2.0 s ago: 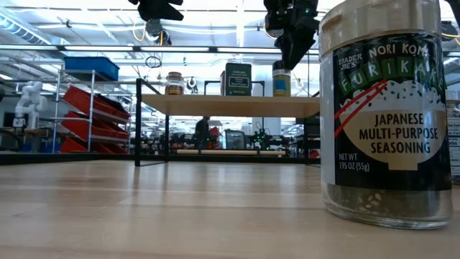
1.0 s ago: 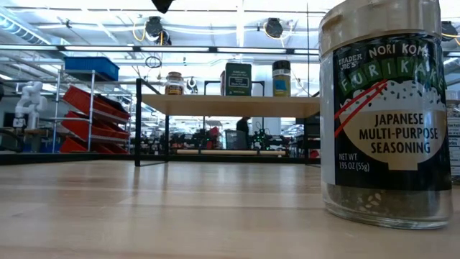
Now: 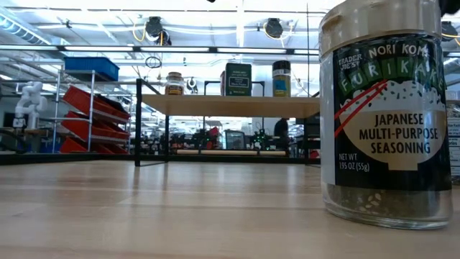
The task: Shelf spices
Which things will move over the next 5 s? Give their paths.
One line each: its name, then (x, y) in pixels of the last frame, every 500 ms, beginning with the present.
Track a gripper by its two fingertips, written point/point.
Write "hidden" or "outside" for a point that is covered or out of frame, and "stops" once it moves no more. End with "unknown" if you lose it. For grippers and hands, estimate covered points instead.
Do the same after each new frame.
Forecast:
robot's left gripper: outside outside outside outside (307, 21)/outside (300, 31)/outside (300, 27)/outside (278, 22)/outside (266, 52)/(278, 37) (265, 9)/outside (265, 0)/outside
robot's right gripper: (450, 12)/(417, 37) (435, 31)/(407, 50) (428, 37)/(402, 55) (412, 72)/(385, 82) (407, 95)/(382, 103) (399, 96)/(375, 108) (401, 113)/(378, 120) (400, 113)/(380, 119) (405, 104)/(384, 113) (366, 35)/(348, 58) outside/(320, 26)

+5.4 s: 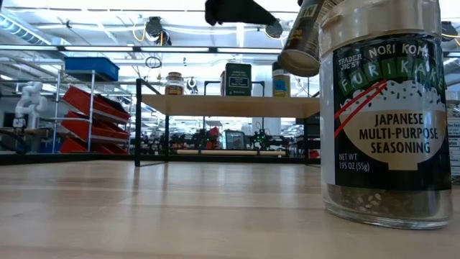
yellow-lidded spice jar: (311, 34) (299, 27) (295, 24) (291, 23) (288, 22) (284, 17) (278, 6) (265, 0) hidden hidden (197, 3)
robot's left gripper: (275, 23)/outside (286, 44)/(313, 5) (293, 51)/(320, 14) (299, 48)/(323, 18) (303, 44)/(320, 21) (302, 38)/(317, 15) (300, 15)/outside outside outside outside (203, 4)/outside
robot's right gripper: outside/(308, 21) outside/(299, 13) outside/(296, 11) outside/(293, 9) outside/(290, 6) outside/(288, 7) outside outside outside outside outside

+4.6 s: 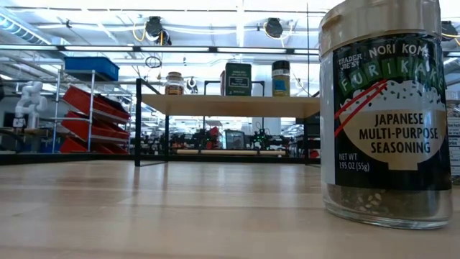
yellow-lidded spice jar: hidden (197, 3) (194, 32) (193, 49) (195, 69) (197, 63) (198, 59) (200, 57) stops
robot's left gripper: outside (204, 7)/(211, 1) (201, 40)/(205, 33) (201, 58)/(204, 51) (201, 76)/(204, 71) (203, 72)/(206, 67) (206, 65)/(209, 60) stops
robot's right gripper: outside outside outside outside outside outside (219, 2)/(219, 12) (209, 27)/(210, 38) (207, 26)/(207, 39) (202, 30)/(202, 41) (202, 30)/(202, 43)

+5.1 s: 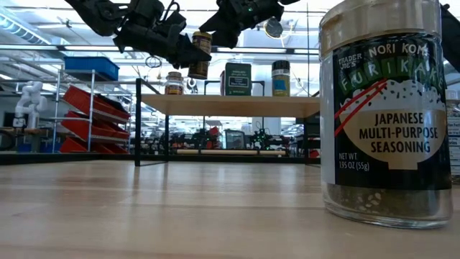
yellow-lidded spice jar: (200, 55) (200, 56) (200, 56) (201, 58) (202, 59) (203, 59) (201, 61) (198, 68) (195, 74) stops
robot's left gripper: (208, 63)/(210, 58) (208, 63)/(210, 58) (208, 63)/(210, 58) (208, 63)/(210, 57) (204, 57)/(205, 48) (183, 40)/(186, 31) (174, 17)/(176, 7) stops
robot's right gripper: (201, 30)/(202, 42) (198, 37)/(198, 47) (198, 38)/(198, 45) (199, 39)/(200, 47) (200, 40)/(201, 48) (201, 41)/(201, 48) (198, 46)/(197, 54) (197, 47)/(197, 55) (193, 55)/(193, 63) (193, 59)/(192, 67) (194, 61)/(194, 69)

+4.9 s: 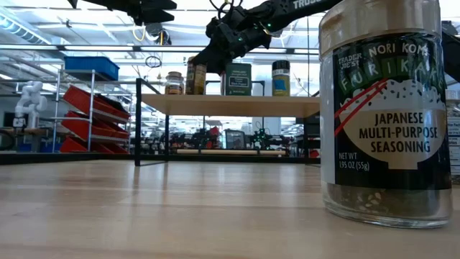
robot's left gripper: (174, 17)/(176, 6) (174, 17)/(176, 6) (174, 18)/(176, 7) (174, 20)/(176, 9) (174, 20)/(176, 9) outside outside outside outside outside outside
robot's right gripper: (194, 61)/(194, 69) (192, 65)/(192, 73) (191, 68)/(191, 77) (193, 62)/(192, 72) (217, 20)/(213, 34) outside outside (408, 34)/(406, 48) (407, 91)/(414, 97) (412, 113)/(417, 117) (416, 121)/(416, 122)

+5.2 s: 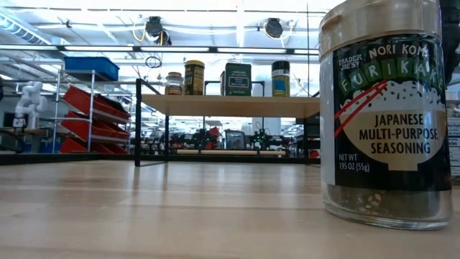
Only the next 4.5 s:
orange taco seasoning packet: hidden hidden hidden (333, 35) (316, 27) (315, 30) (312, 31) (297, 22) (267, 11) (239, 5)
robot's left gripper: outside outside outside (297, 20)/outside (297, 25)/outside (296, 30)/(304, 10) (300, 18)/(301, 17) (289, 2)/(289, 1) outside outside
robot's right gripper: (418, 119)/(418, 119) (392, 73)/(392, 73) (370, 26)/(370, 26) (346, 21)/(346, 21) (325, 6)/(325, 6) (316, 8)/(316, 8) (316, 9)/(316, 9) outside/(311, 7) outside outside

